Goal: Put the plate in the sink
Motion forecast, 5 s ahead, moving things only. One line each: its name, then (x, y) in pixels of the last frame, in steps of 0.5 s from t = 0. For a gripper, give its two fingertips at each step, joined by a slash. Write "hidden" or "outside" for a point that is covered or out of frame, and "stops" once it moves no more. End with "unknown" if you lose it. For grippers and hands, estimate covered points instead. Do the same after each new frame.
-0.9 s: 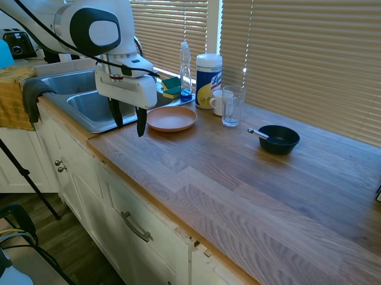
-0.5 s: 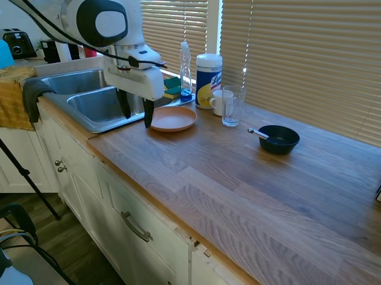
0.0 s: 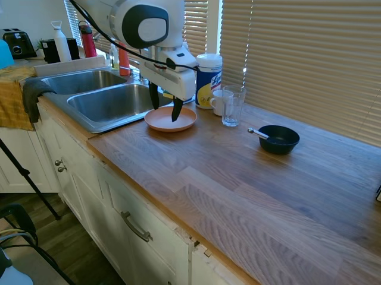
orange plate: (171, 119) (171, 119) (171, 119) (170, 119) (169, 118) (169, 117) (168, 110) (150, 95) (136, 99) (123, 103) (123, 109)
gripper: (173, 118)/(156, 108) (189, 123)/(175, 111) (193, 129)/(180, 117) (191, 129)/(179, 118) (188, 128)/(182, 123) (187, 126)/(186, 125) (190, 117)/(190, 117) (162, 88)/(162, 88) (137, 83)/(137, 83) (135, 95)/(135, 95) (138, 108)/(138, 108)

